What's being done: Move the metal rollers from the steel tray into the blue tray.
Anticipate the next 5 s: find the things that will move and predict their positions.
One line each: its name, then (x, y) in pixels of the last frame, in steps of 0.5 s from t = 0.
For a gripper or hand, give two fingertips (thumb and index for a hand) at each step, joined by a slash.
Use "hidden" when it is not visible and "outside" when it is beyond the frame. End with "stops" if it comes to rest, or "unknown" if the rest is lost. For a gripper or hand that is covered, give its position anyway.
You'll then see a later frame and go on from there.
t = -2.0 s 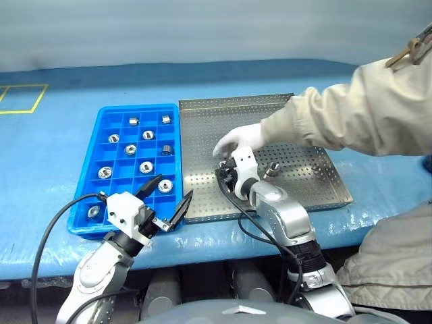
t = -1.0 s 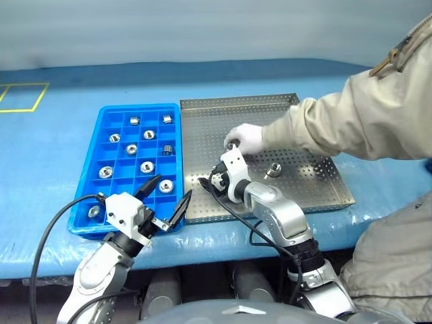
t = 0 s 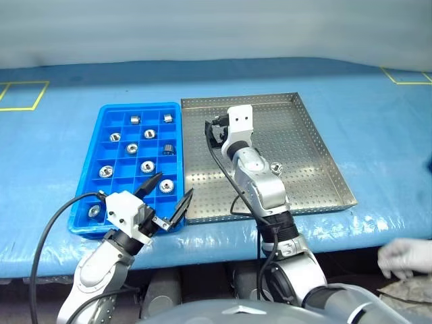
silver metal roller: hidden (231, 149) (211, 154) (177, 162) (144, 171) (153, 194) (158, 199) (152, 206) hidden (121, 229) hidden
silver metal roller: (275, 169) (274, 169) (278, 171) (286, 175) (294, 178) (294, 178) (295, 179) (284, 173) hidden (247, 162) (225, 154)
left gripper: (163, 172)/(194, 188) (163, 173)/(194, 189) (153, 176)/(185, 191) (137, 182)/(170, 194) (121, 188)/(156, 196) (139, 202)/(173, 212) (142, 211)/(176, 223) (158, 192)/(189, 208) (172, 168)/(200, 186) (194, 130)/(216, 151) (210, 144)/(229, 161)
right gripper: (206, 122)/(229, 117) (218, 143)/(241, 139) (200, 156)/(221, 149) (168, 167)/(186, 158) (136, 179)/(151, 167) (147, 202)/(161, 189) (140, 200)/(160, 180) (191, 159)/(214, 148) (237, 148)/(262, 142) (250, 157)/(281, 154) (254, 163)/(287, 161)
white-gloved human hand: (389, 267)/(385, 275) (397, 286)/(393, 292) (398, 295)/(394, 299) (399, 300)/(394, 301) (401, 306)/(394, 303) (400, 303)/(393, 300) (396, 306)/(390, 304) (388, 292)/(384, 295) (358, 255)/(356, 259) (246, 155)/(240, 145) (232, 167)/(217, 153)

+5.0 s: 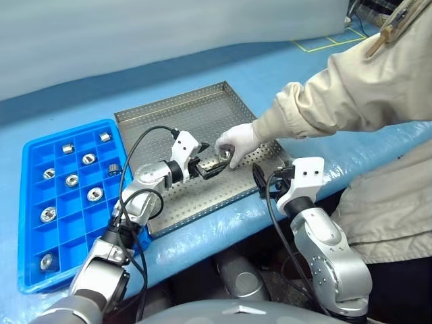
silver metal roller: (225, 154) (218, 131) (217, 127) (210, 126) hidden hidden hidden hidden hidden hidden (136, 95)
left gripper: (210, 144)/(229, 161) (203, 147)/(225, 162) (204, 127)/(228, 143) (203, 116)/(225, 124) (191, 116)/(214, 120) (175, 117)/(201, 118) (159, 117)/(189, 117) (163, 118)/(187, 119) (168, 119)/(187, 120) (173, 120)/(186, 122) (137, 93)/(157, 96)
right gripper: (254, 163)/(287, 161) (252, 162)/(285, 160) (248, 160)/(282, 158) (248, 161)/(282, 158) (251, 162)/(285, 160) (255, 164)/(289, 164) (259, 167)/(293, 167) (257, 165)/(292, 165) (256, 163)/(291, 163) (254, 161)/(290, 161) (224, 155)/(254, 147)
white-gloved human hand: (232, 167)/(217, 153) (224, 135)/(221, 116) (350, 203)/(345, 198) outside outside outside (418, 222)/(416, 217) (415, 222)/(413, 217) (412, 220)/(410, 215) (409, 219)/(407, 214) outside

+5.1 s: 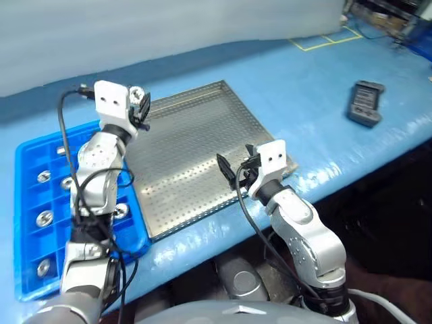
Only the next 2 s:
silver metal roller: (136, 95) (101, 144) (109, 162) (117, 179) (120, 193)
left gripper: (128, 90)/(149, 92) (91, 141)/(115, 142) (97, 154)/(123, 154) (103, 168)/(130, 167) (100, 167)/(138, 163)
right gripper: (217, 154)/(247, 144) (187, 163)/(213, 147) (187, 165)/(212, 148) (187, 167)/(212, 150) (190, 169)/(214, 151)

